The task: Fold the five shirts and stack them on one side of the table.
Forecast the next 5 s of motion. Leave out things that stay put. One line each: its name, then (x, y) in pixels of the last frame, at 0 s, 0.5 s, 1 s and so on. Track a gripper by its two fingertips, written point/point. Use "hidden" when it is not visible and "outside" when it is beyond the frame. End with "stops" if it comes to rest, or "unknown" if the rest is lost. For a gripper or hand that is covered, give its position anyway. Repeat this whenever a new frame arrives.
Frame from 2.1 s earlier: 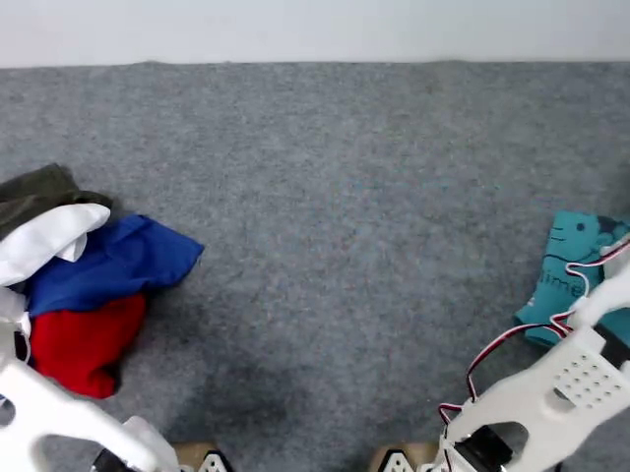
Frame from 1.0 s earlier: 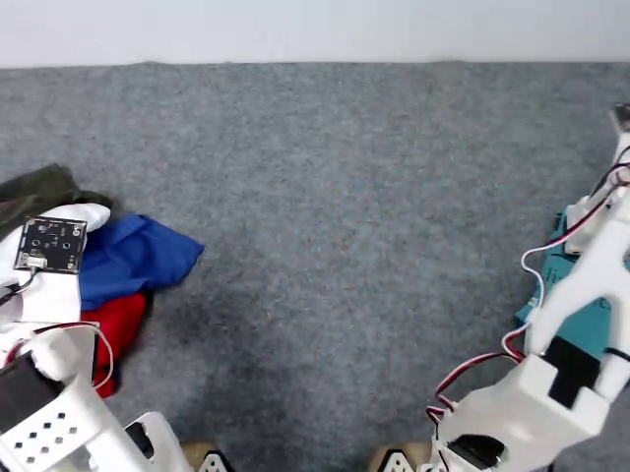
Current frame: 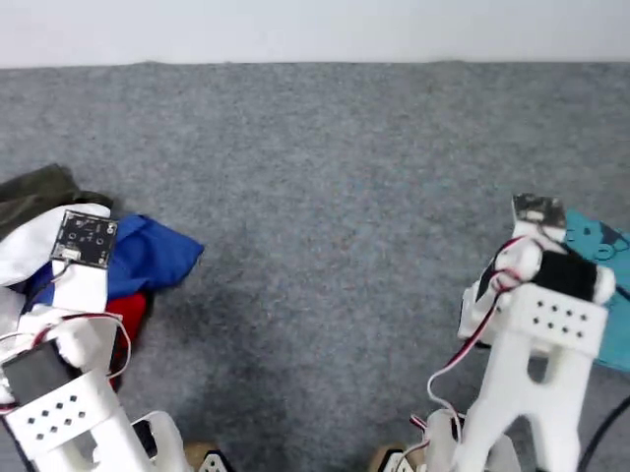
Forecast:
red shirt: (87, 340) (87, 337) (87, 334) (102, 326) (126, 321) (128, 326) (128, 326) (128, 326) (127, 310) (125, 268) (122, 226)
left gripper: (77, 295)/(116, 303) (78, 293)/(106, 299) (80, 292)/(95, 296) (69, 273)/(78, 276) (60, 239)/(79, 244) (91, 242)/(126, 256) (117, 269)/(154, 290) (119, 284)/(149, 300) (108, 274)/(132, 287) (79, 226)/(97, 237) (49, 179)/(63, 187)

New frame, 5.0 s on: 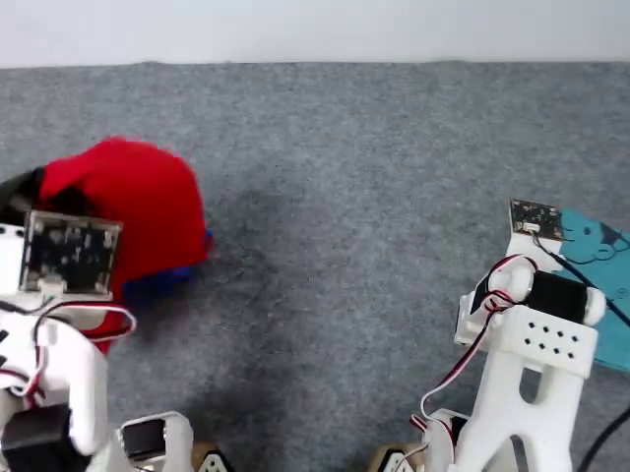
red shirt: (122, 226) (268, 239) (246, 290) (228, 296) (211, 301) (193, 307) (193, 308) (190, 313) (187, 317) (179, 313) (220, 284)
left gripper: (49, 179)/(63, 187) (197, 174)/(210, 187) (232, 252)/(244, 263) (174, 269)/(197, 276) (115, 286)/(150, 289) (57, 303)/(102, 303) (67, 313)/(112, 316) (78, 315)/(107, 318) (88, 315)/(99, 318) (82, 310)/(92, 313) (70, 307)/(102, 311)
right gripper: (494, 275)/(528, 283) (494, 275)/(528, 283) (494, 275)/(528, 283) (461, 273)/(494, 275) (427, 270)/(461, 266) (394, 267)/(427, 258) (294, 241)/(322, 223) (263, 244)/(283, 228) (253, 251)/(264, 242) (252, 240)/(260, 233) (309, 173)/(317, 166)

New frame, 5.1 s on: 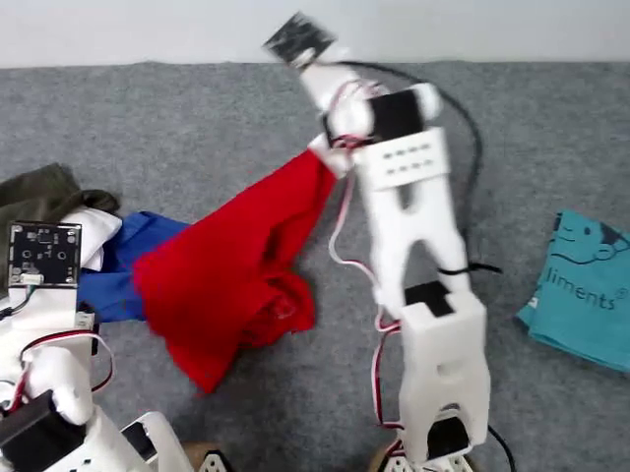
red shirt: (231, 277) (305, 244) (311, 245) (315, 246) (315, 245) (318, 237) (346, 236) (345, 205) (341, 234) (344, 272) (357, 271)
left gripper: (67, 307)/(104, 311) (110, 285)/(150, 300) (205, 299)/(232, 335) (263, 311)/(284, 357) (266, 319)/(284, 348) (270, 311)/(279, 321) (226, 209)/(235, 217) (150, 97)/(161, 106) (88, 100)/(105, 113) (73, 136)/(94, 150) (204, 164)/(213, 171)
right gripper: (323, 157)/(331, 150) (396, 130)/(405, 123) (393, 142)/(402, 135) (392, 149)/(401, 143) (393, 149)/(401, 142) (398, 143)/(407, 136) (467, 119)/(478, 112) (566, 83)/(581, 70) outside outside (516, 115)/(528, 107)

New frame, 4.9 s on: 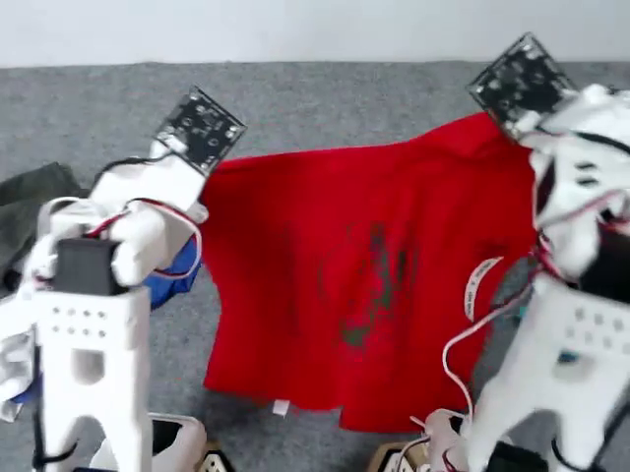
red shirt: (359, 277) (350, 247) (343, 232) (339, 244) (334, 266) (333, 280) (334, 285) stops
left gripper: (200, 174)/(210, 182) (219, 122)/(228, 130) (230, 92)/(239, 100) (223, 104)/(231, 112) (199, 145)/(207, 153) (196, 199)/(204, 207) (189, 217)/(198, 232) (178, 211)/(190, 237) (170, 207)/(185, 241) (250, 229)/(266, 264) (344, 299)/(347, 335)
right gripper: (516, 120)/(528, 112) (516, 94)/(528, 85) (505, 96)/(516, 86) (482, 145)/(492, 136) (468, 215)/(478, 207) (443, 266)/(454, 257) (427, 296)/(441, 282) (416, 311)/(433, 290) (410, 317)/(431, 291) (473, 289)/(503, 277) (558, 286)/(591, 285)

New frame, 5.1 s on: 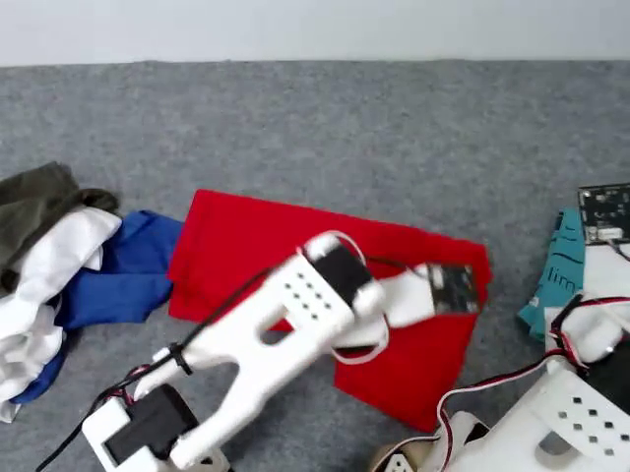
red shirt: (337, 285) (337, 285) (337, 285) (335, 284) (332, 279) (328, 275) (327, 272) stops
left gripper: (362, 315)/(362, 352) (370, 339)/(368, 376) (377, 364)/(374, 400) (383, 371)/(380, 403) (387, 351)/(386, 373) (391, 330)/(392, 342) (383, 300)/(385, 310) (371, 267)/(376, 276) (349, 241)/(360, 262) (260, 201)/(282, 224) (174, 213)/(206, 233)

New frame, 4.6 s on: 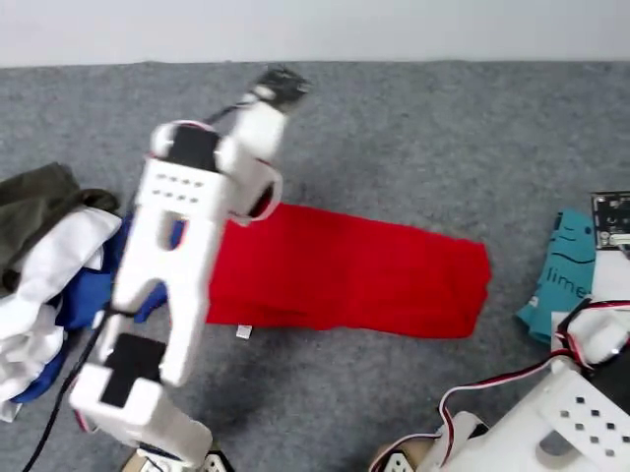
left gripper: (239, 192)/(264, 214) (157, 218)/(191, 238) (153, 254)/(191, 269) (156, 273)/(192, 284) (150, 288)/(186, 294) (143, 293)/(179, 297) (151, 294)/(186, 299) (165, 295)/(200, 303) (180, 297)/(214, 307) stops
right gripper: (583, 291)/(616, 291) (583, 291)/(616, 291) (583, 291)/(616, 291) (583, 291)/(616, 291) (540, 289)/(574, 285) (485, 281)/(518, 274) (464, 280)/(497, 272) (460, 283)/(493, 275) (456, 287)/(488, 279) stops

